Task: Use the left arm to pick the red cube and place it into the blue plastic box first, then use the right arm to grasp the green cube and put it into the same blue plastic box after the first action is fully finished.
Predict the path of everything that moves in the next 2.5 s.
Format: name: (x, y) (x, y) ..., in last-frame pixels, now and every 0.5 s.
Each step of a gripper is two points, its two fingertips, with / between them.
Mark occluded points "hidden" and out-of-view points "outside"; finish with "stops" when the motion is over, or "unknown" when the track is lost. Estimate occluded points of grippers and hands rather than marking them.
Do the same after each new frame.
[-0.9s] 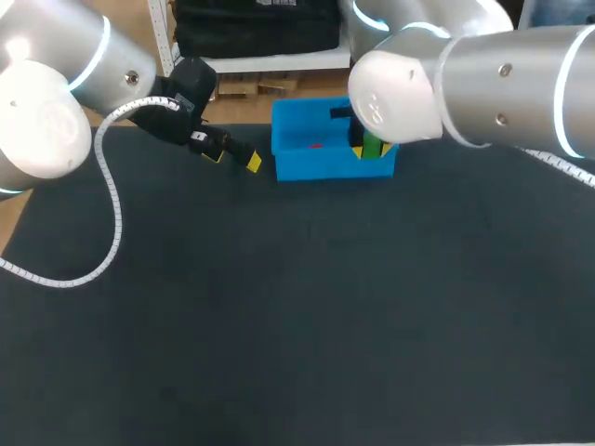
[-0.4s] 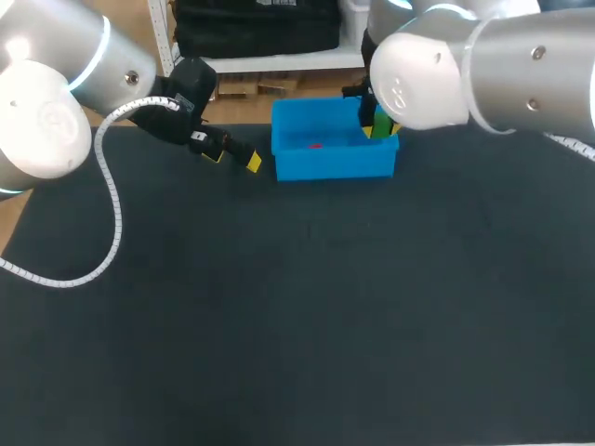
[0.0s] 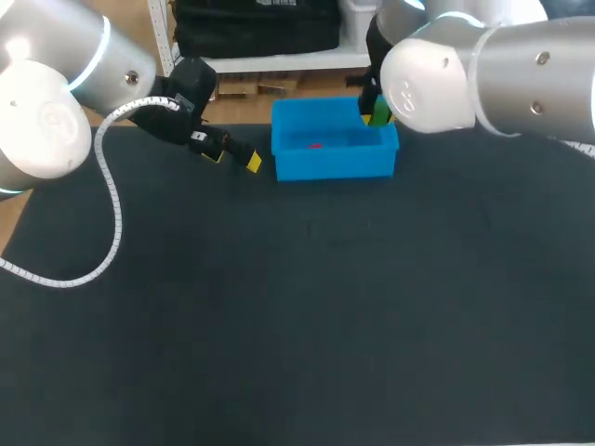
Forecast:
green cube: (380, 111) (377, 98) (378, 84) (375, 76) (371, 80) (373, 90)
robot's right gripper: (369, 124)/(387, 123) (366, 108)/(382, 108) (365, 93)/(382, 93) (362, 81)/(378, 80) (358, 85)/(374, 84) (359, 100)/(374, 100)

